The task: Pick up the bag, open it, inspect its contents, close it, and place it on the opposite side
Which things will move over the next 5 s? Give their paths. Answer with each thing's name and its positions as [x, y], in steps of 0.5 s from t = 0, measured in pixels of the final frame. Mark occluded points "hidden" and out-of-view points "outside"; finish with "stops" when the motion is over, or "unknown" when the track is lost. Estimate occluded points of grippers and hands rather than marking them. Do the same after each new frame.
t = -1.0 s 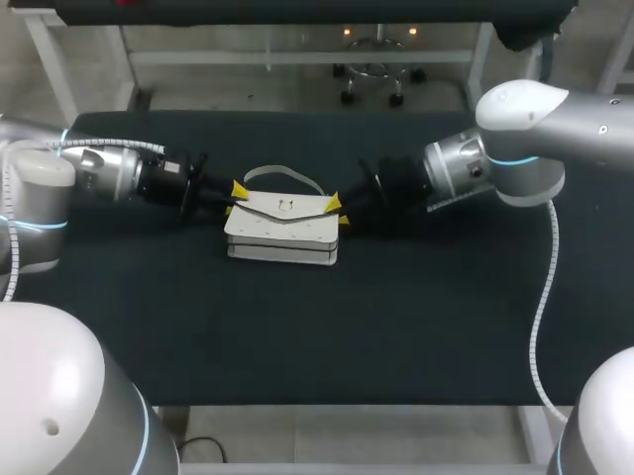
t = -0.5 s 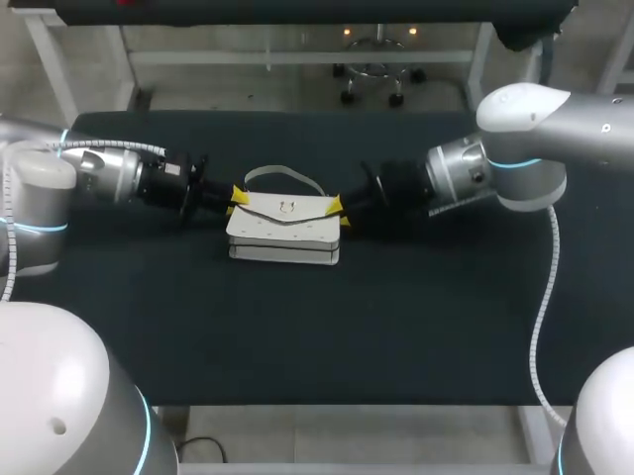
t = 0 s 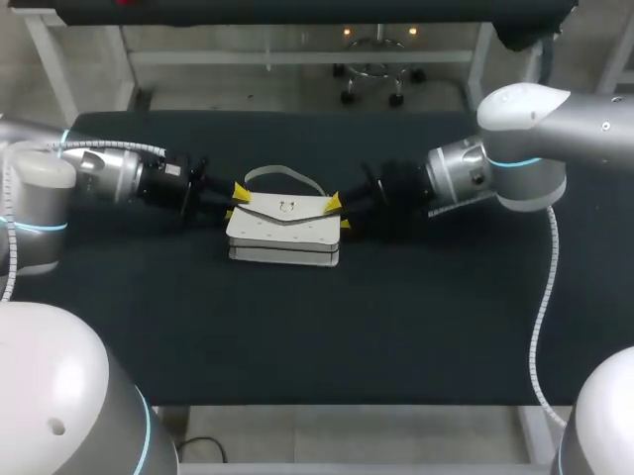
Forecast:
white handbag: [284, 227] [284, 227] [284, 226] [284, 226] [284, 226] [273, 219] [246, 205] [219, 195] [193, 186] [167, 177] [141, 170]
robot's left gripper: [241, 204] [232, 204] [232, 214] [235, 216] [234, 216] [224, 208] [195, 199] [167, 184] [149, 178] [119, 168] [91, 161]
robot's right gripper: [335, 216] [344, 210] [370, 204] [391, 201] [400, 197] [422, 185] [469, 171] [499, 158] [512, 152] stops

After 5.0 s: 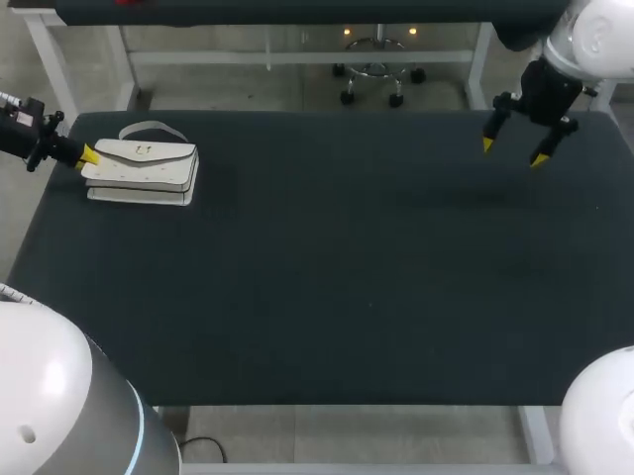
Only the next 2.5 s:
white handbag: [141, 170] [123, 162] [118, 160] stops
robot's left gripper: [91, 161] [73, 155] [64, 155] [59, 156] [49, 151] [58, 157]

